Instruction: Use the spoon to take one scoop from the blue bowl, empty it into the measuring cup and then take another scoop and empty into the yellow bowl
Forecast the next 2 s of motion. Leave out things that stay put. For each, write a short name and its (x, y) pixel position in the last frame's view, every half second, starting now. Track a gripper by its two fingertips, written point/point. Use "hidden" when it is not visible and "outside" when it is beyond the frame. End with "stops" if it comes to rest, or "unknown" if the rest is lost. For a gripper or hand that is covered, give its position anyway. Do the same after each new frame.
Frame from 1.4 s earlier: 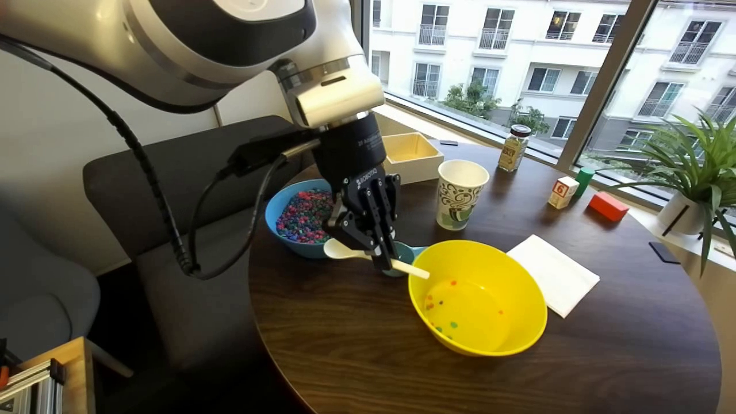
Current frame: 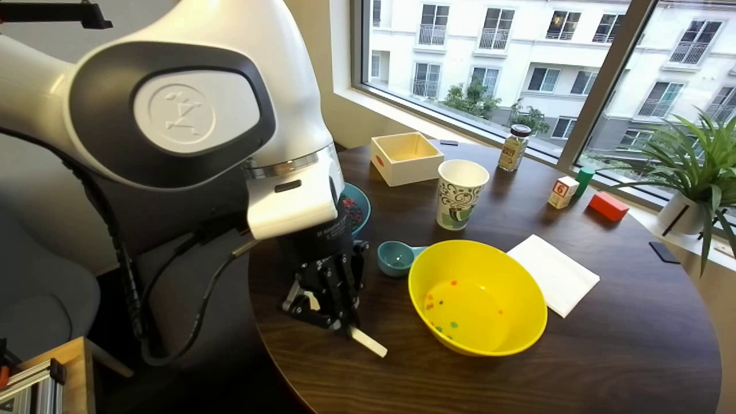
gripper: (348, 336)/(353, 329) (349, 339)/(354, 332) (342, 346)/(358, 328) (337, 337)/(374, 293) (324, 319)/(366, 269)

